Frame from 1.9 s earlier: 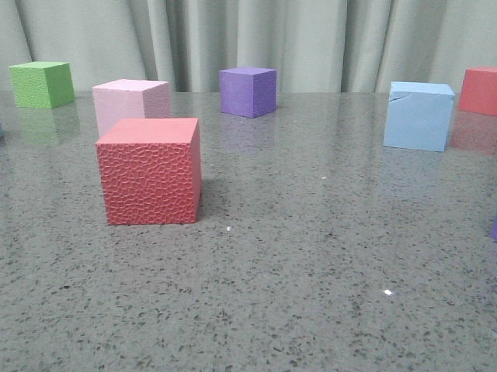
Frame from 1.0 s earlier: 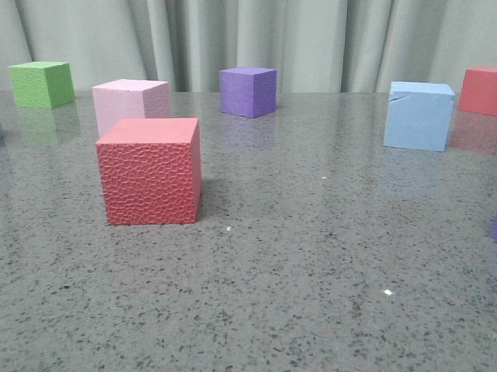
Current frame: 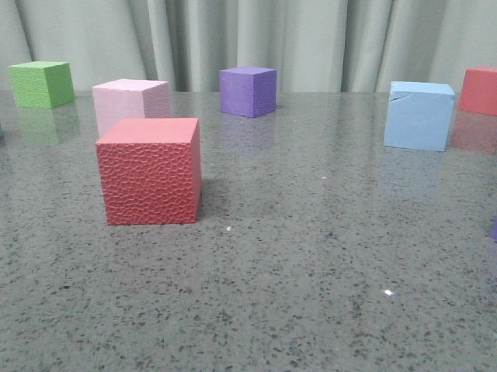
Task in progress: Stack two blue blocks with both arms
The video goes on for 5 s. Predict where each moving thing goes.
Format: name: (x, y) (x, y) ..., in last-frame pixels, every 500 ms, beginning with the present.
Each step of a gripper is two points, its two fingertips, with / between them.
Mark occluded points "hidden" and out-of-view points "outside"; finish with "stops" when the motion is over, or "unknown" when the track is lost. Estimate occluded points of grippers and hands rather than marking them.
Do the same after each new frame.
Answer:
robot's right gripper: outside outside outside outside outside outside outside (416, 26)/(481, 43) (406, 55)/(473, 65) (392, 87)/(454, 96) (388, 100)/(448, 109)

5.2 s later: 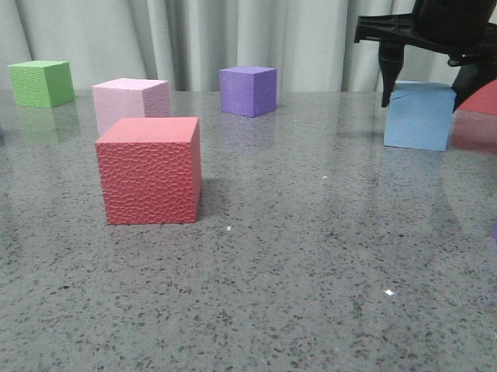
light blue block with creased corner: (419, 115) (406, 102) (339, 35) (273, 74) (262, 102) (260, 116) stops
robot's right gripper: (394, 101)/(442, 108) (386, 92)/(434, 99) (311, 18)/(357, 26) (248, 66)/(292, 71) (239, 95)/(282, 99) (233, 100)/(283, 106) (227, 98)/(284, 106) (262, 9)/(325, 15) outside outside outside

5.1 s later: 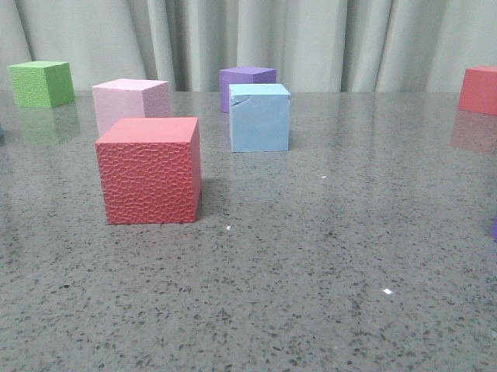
light blue block: (1, 130) (1, 130) (1, 130) (1, 130) (1, 130) (1, 130) (1, 130) (1, 130) (1, 97) (1, 62) hidden

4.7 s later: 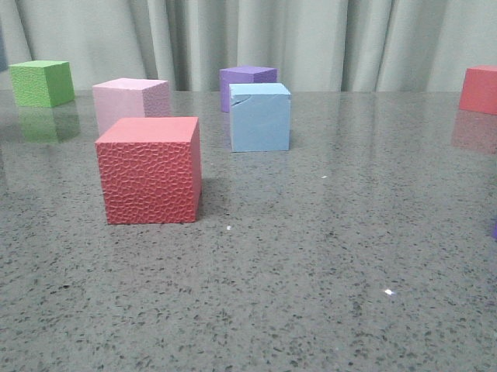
light blue block: (2, 48) hidden hidden (248, 6) (248, 6) (252, 6) (256, 26) (259, 43) stops
robot's left gripper: outside outside outside outside outside outside outside/(241, 11) (238, 5)/(243, 16) stops

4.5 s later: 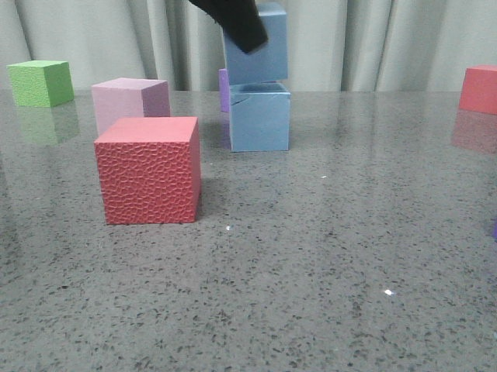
light blue block: (255, 43) (256, 42) (257, 41) (258, 40) (258, 40) (258, 45) (257, 53) (257, 53) (258, 54) (260, 56) (261, 58)
robot's left gripper: (236, 5)/(239, 17) (238, 4)/(240, 17) (239, 3)/(241, 16) (239, 3)/(241, 16) (239, 3)/(241, 16) (240, 4)/(241, 17) (241, 15)/(242, 28) (241, 15)/(241, 28) (241, 13)/(242, 28) (242, 10)/(243, 29) (235, 8)/(239, 31)

